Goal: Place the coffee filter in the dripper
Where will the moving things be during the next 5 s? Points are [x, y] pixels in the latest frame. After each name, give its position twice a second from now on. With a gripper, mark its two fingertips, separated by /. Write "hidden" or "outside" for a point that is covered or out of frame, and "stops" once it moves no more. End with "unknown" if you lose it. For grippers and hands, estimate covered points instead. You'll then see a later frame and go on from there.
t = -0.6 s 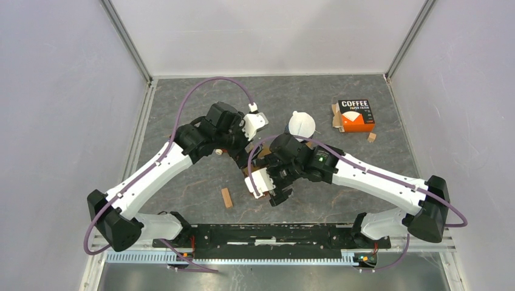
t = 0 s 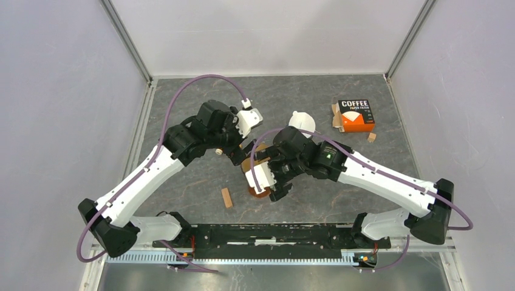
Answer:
robot's left gripper: [238, 133]/[251, 154] [234, 140]/[247, 161] [234, 141]/[247, 162] [235, 141]/[247, 162] [236, 139]/[248, 160] [239, 137]/[251, 158] [231, 111]/[249, 129] [207, 87]/[231, 95] [208, 93]/[232, 102] [215, 95]/[237, 106] [253, 103]/[270, 117]
robot's right gripper: [270, 187]/[259, 161] [279, 192]/[268, 168] [278, 192]/[268, 168] [275, 189]/[264, 163] [275, 190]/[264, 164] [274, 190]/[263, 164] [281, 152]/[283, 124] [321, 92]/[346, 76] [316, 100]/[338, 82] [298, 122]/[313, 101] [305, 117]/[321, 98]

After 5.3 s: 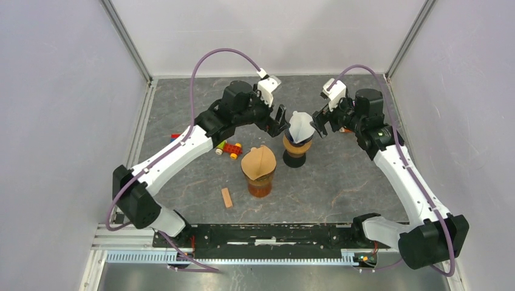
robot's left gripper: [273, 110]/[289, 124] [276, 111]/[292, 124] [273, 115]/[289, 129] [272, 115]/[287, 129] [273, 112]/[289, 127] [273, 111]/[289, 126] [272, 116]/[287, 131] [273, 114]/[289, 129] [274, 110]/[290, 125] [275, 105]/[291, 121] [225, 84]/[247, 93]
robot's right gripper: [311, 122]/[329, 105] [310, 125]/[327, 109] [310, 129]/[326, 113] [309, 130]/[325, 114] [308, 124]/[323, 107] [308, 126]/[323, 109] [308, 134]/[323, 117] [308, 128]/[323, 111] [308, 124]/[323, 107] [308, 124]/[323, 106] [322, 100]/[344, 83]

